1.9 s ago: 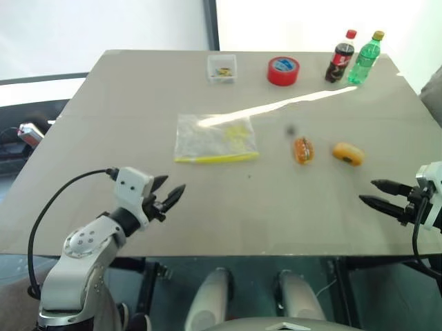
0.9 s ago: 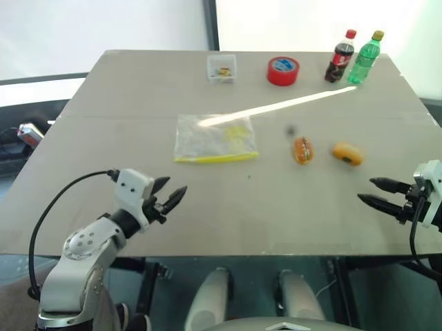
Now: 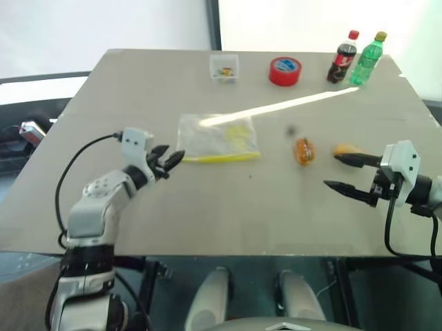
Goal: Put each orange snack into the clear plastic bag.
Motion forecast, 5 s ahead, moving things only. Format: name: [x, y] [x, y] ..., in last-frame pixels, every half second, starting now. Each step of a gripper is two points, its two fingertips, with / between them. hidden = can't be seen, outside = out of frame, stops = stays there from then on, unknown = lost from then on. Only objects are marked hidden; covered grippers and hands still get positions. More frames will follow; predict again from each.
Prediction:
clear plastic bag with yellow zipper: [215, 139] [215, 139] [215, 139] [215, 138] [222, 140] [231, 143] [244, 150] [248, 161] [245, 160] [245, 156] [246, 148]
left gripper: [169, 146]/[185, 151] [180, 137]/[194, 141] [183, 134]/[196, 136] [183, 121]/[197, 121] [190, 125]/[200, 129] [198, 135]/[204, 144] [210, 143]/[213, 156] [214, 153]/[219, 165] [210, 152]/[216, 164] [210, 150]/[217, 160] [202, 139]/[215, 138]
right gripper: [334, 156]/[323, 181] [331, 154]/[320, 179] [332, 156]/[320, 180] [332, 158]/[321, 182] [333, 158]/[321, 182] [333, 158]/[321, 182] [323, 159]/[311, 182] [273, 159]/[264, 181] [269, 161]/[261, 182] [277, 158]/[271, 173] [274, 156]/[271, 159]

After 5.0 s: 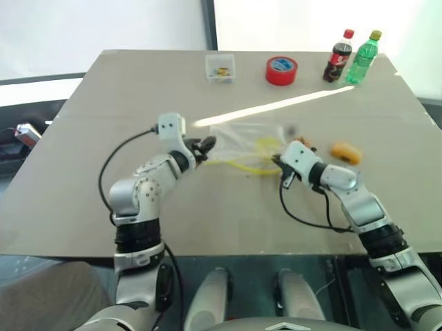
clear plastic bag with yellow zipper: [246, 148] [245, 138] [245, 137] [244, 138] [246, 137] [248, 136] [242, 134] [243, 130] stops
orange hot dog bun: [303, 150] hidden hidden hidden hidden hidden hidden hidden [298, 148] [298, 148] [292, 145]
left gripper: [202, 139]/[215, 138] [213, 142]/[225, 155] [214, 141]/[224, 155] [214, 143]/[221, 150] [219, 146]/[222, 149] [222, 146]/[225, 149] [229, 147]/[231, 149] [228, 142]/[231, 145] [224, 138]/[226, 141] stops
right gripper: [274, 156]/[271, 159] [275, 144]/[272, 148] [274, 142]/[271, 145] [271, 141]/[269, 145] [270, 140]/[265, 148] [268, 146]/[264, 151] [257, 140]/[254, 145] [266, 127]/[255, 145] [291, 136]/[273, 153] [302, 147]/[287, 158] [301, 146]/[289, 155]

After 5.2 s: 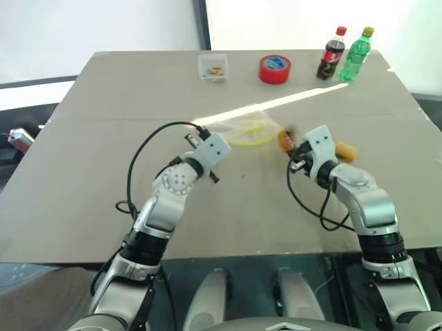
clear plastic bag with yellow zipper: [244, 128] [249, 130] [252, 136] [255, 139] [259, 145] [260, 144] stops
orange hot dog bun: [288, 143] [267, 145] [262, 144] [253, 140] stops
yellow-orange bread roll: [342, 151] [342, 151] [342, 151] [342, 151] [343, 150] [351, 146] [346, 139] [331, 139] [307, 141] [284, 143] [284, 143]
left gripper: [224, 139]/[226, 141] [229, 141]/[231, 143] [242, 155]/[244, 158] [248, 157]/[250, 160] [246, 153]/[248, 156] [246, 155]/[248, 158] [246, 155]/[248, 158] [248, 156]/[250, 158] [250, 156]/[252, 159] [253, 157]/[255, 160] [255, 158]/[257, 161]
right gripper: [298, 146]/[287, 152] [279, 148]/[268, 155] [271, 145]/[264, 152] [267, 142]/[261, 152] [293, 143]/[279, 159] [358, 142]/[342, 156] [355, 140]/[340, 151] [339, 140]/[326, 150] [316, 142]/[304, 151] [292, 144]/[283, 153] [291, 144]/[282, 154]

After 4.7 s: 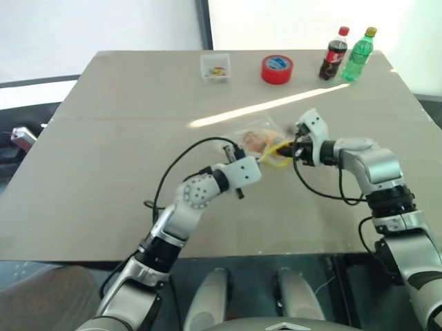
clear plastic bag with yellow zipper: [262, 141] [259, 141] [258, 138] [261, 138] [263, 139] [262, 140] [262, 139] [287, 119] [292, 141] stops
orange hot dog bun: [254, 143] [253, 142] [251, 141] [252, 141] [252, 141] [249, 141] [251, 141] [275, 130] [274, 147] stops
yellow-orange bread roll: [276, 142] [289, 144] [294, 144] [278, 137] [274, 139] [271, 140] [273, 140] [293, 126] [294, 149] stops
left gripper: [258, 159]/[260, 161] [253, 158]/[255, 161] [249, 158]/[251, 160] [254, 160]/[256, 163] [254, 160]/[256, 163] [254, 161]/[256, 163] [252, 161]/[254, 164] [253, 107]/[255, 110] [260, 128]/[261, 131] stops
right gripper: [284, 143]/[276, 151] [296, 145]/[286, 156] [300, 143]/[289, 156] [285, 138]/[277, 151] [293, 138]/[280, 160] [318, 143]/[303, 159] [303, 132]/[301, 137] [332, 94]/[330, 99] [328, 120]/[323, 139] [274, 114]/[272, 135] [266, 116]/[266, 137]

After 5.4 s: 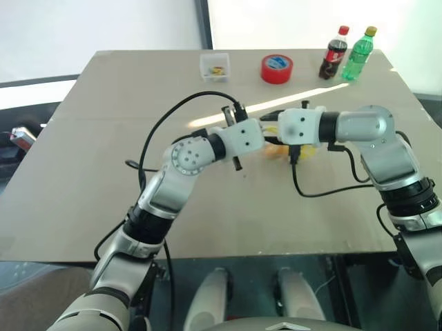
clear plastic bag with yellow zipper: [291, 142] [291, 142] [290, 143] [290, 143] [290, 143] [290, 143] [290, 143] [290, 143] [287, 145] [282, 146] [280, 144]
left gripper: [261, 127]/[262, 130] [261, 128]/[262, 130] [261, 128]/[262, 131] [261, 129]/[262, 132] [262, 129]/[263, 132] [263, 130]/[265, 132] [264, 130]/[265, 132] [264, 129]/[266, 132] [258, 128]/[259, 131] [244, 128]/[244, 131] [239, 127]/[240, 130]
right gripper: [259, 119]/[261, 138] [260, 126]/[260, 130] [261, 128]/[261, 132] [262, 130]/[262, 133] [262, 128]/[262, 137] [262, 125]/[263, 139] [263, 128]/[263, 136] [270, 131]/[270, 135] [285, 131]/[285, 135] [296, 131]/[296, 135] [303, 129]/[303, 133]

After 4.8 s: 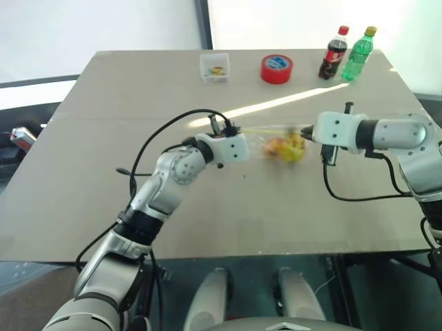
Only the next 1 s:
clear plastic bag with yellow zipper: [280, 145] [280, 143] [278, 107]
orange hot dog bun: [275, 148] [274, 148] [274, 110]
yellow-orange bread roll: [291, 150] [291, 150] [294, 110]
left gripper: [240, 128]/[240, 130] [238, 126]/[239, 129] [238, 104]/[240, 107]
right gripper: [300, 130]/[300, 134] [307, 126]/[307, 130] [310, 97]/[309, 101]

